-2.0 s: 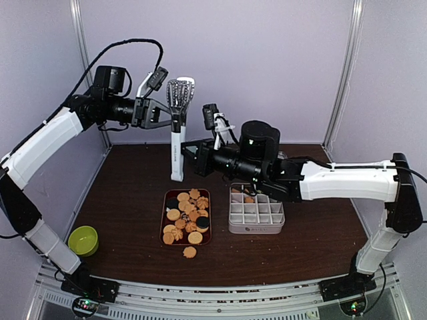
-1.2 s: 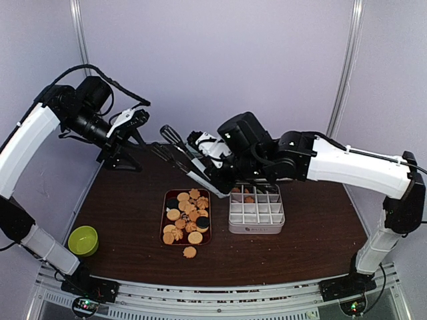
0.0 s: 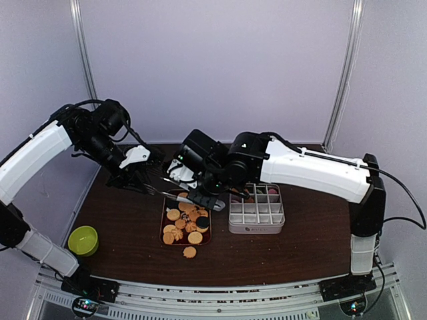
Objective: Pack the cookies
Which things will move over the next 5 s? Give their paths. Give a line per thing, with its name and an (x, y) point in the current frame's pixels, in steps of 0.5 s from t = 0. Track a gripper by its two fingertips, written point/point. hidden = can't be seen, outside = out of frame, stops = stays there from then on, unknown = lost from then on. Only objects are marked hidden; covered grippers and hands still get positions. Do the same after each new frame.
white-handled metal tongs: (183, 191) (182, 189) (187, 171) (192, 131) (194, 121) (194, 123) (193, 122) (192, 121) (195, 126) (202, 137) (209, 148)
robot's left gripper: (149, 185)/(147, 193) (150, 191)/(149, 192) (158, 182)/(158, 182) (169, 137)/(169, 137) (171, 139)/(171, 139) (169, 142)/(169, 142) (167, 142)/(167, 142) (167, 141)/(167, 141) (167, 140)/(167, 140) (165, 143)/(165, 150) (130, 134)/(142, 147)
robot's right gripper: (196, 191)/(197, 191) (194, 190)/(195, 188) (218, 151)/(243, 138) (226, 139)/(239, 139) (214, 112)/(217, 116) (214, 114)/(212, 117) (213, 119)/(211, 121) (212, 115)/(209, 118) (212, 112)/(209, 115) (211, 119)/(211, 120) (212, 147)/(216, 145)

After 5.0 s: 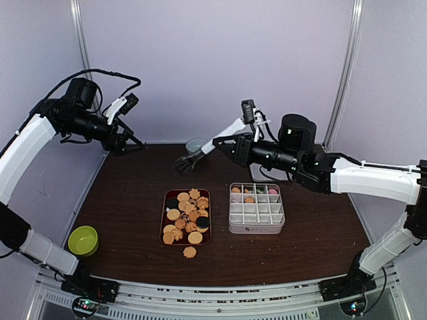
white-handled metal tongs: (209, 147) (203, 170) (198, 178) (193, 178) (193, 178) (191, 179) (192, 180) (195, 176) (201, 165) (257, 160) (273, 169)
round orange cookie: (189, 209) (189, 209) (189, 209) (189, 209) (189, 209) (189, 209) (188, 207) (189, 203) (191, 196) (246, 189) (265, 197)
robot's left gripper: (133, 134)/(143, 147) (114, 143)/(129, 156) (115, 151)/(130, 163) (116, 154)/(131, 166) (117, 153)/(131, 166) (117, 154)/(132, 166) (117, 154)/(132, 166) stops
robot's right gripper: (213, 142)/(217, 141) (199, 185)/(204, 181) (193, 182)/(199, 178) (188, 183)/(196, 178) (190, 182)/(199, 176) (188, 183)/(197, 177) (190, 185)/(197, 181) (192, 181)/(198, 177) (200, 164)/(206, 161) (261, 153)/(267, 150) (270, 170)/(276, 167)

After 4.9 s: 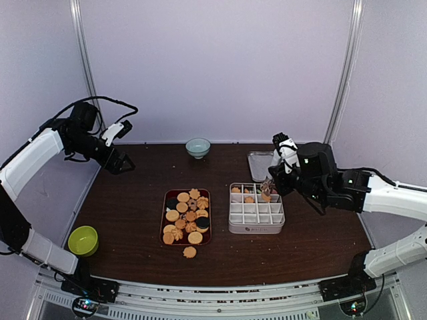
white-handled metal tongs: (274, 169) (269, 172) (266, 172) (265, 172) (263, 172) (264, 169) (245, 162) (206, 175) (174, 198) (173, 206) (173, 211)
robot's right gripper: (270, 170)/(277, 167) (265, 172)/(271, 168) (262, 172)/(269, 168) (261, 169)/(267, 165) (260, 173)/(266, 169) (260, 171)/(268, 166) (249, 166)/(258, 160) (180, 191)/(188, 183) (167, 205)/(175, 196) (175, 208)/(182, 198) (175, 213)/(182, 203)

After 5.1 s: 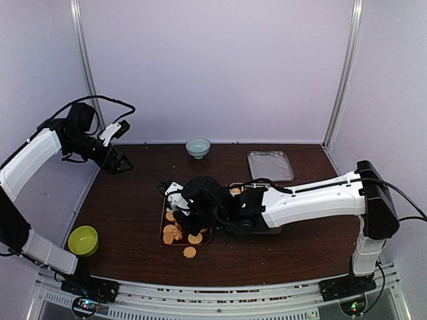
white-handled metal tongs: (173, 212) (176, 208) (189, 177) (243, 168) (276, 172) (277, 174) (276, 176) (273, 175) (269, 172) (266, 170) (265, 170)
orange swirl cookie: hidden hidden (195, 196) (242, 194) (271, 196) stops
robot's right gripper: (175, 214)/(183, 203) (178, 210)/(184, 202) (179, 187)/(187, 179) (251, 165)/(259, 161) (273, 172)/(281, 169) (274, 175)/(284, 172) (273, 173)/(285, 169) (271, 172)/(281, 169) (266, 167)/(275, 163) (266, 166)/(275, 163) (274, 170)/(283, 167)

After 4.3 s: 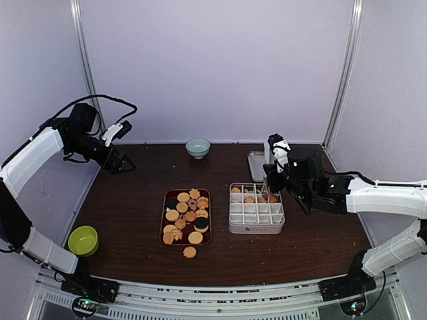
white-handled metal tongs: (267, 170) (266, 170) (265, 170) (263, 171) (262, 178) (262, 180) (262, 179) (263, 179) (267, 176) (272, 178) (274, 172)
robot's right gripper: (265, 167)/(274, 163) (272, 170)/(280, 166) (270, 161)/(281, 158) (259, 166)/(270, 162) (258, 173)/(268, 169) (254, 177)/(263, 172) (259, 174)/(268, 171) (263, 171)/(270, 168) (264, 169)/(272, 167) (268, 173)/(276, 170) (272, 165)/(282, 163)

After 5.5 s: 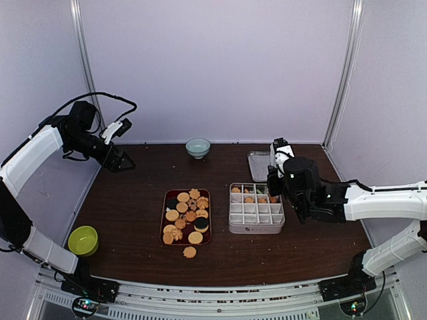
white-handled metal tongs: (274, 172) (274, 172) (272, 175) (270, 179) (266, 201) (262, 224) (256, 271) (256, 288) (256, 293) (254, 290) (253, 286)
robot's left gripper: (122, 157)/(135, 167) (122, 158)/(134, 167) (121, 156)/(134, 166) (121, 156)/(134, 165) (121, 156)/(134, 165) (125, 158)/(136, 168) (134, 169)/(141, 179) (134, 172)/(141, 183) stops
robot's right gripper: (270, 168)/(280, 165) (271, 169)/(277, 167) (269, 168)/(274, 165) (265, 176)/(270, 172) (274, 152)/(285, 147) (269, 158)/(282, 151) (267, 195)/(280, 188) (247, 254)/(254, 237) (250, 288)/(251, 274) (252, 294)/(252, 285) (247, 282)/(247, 282)

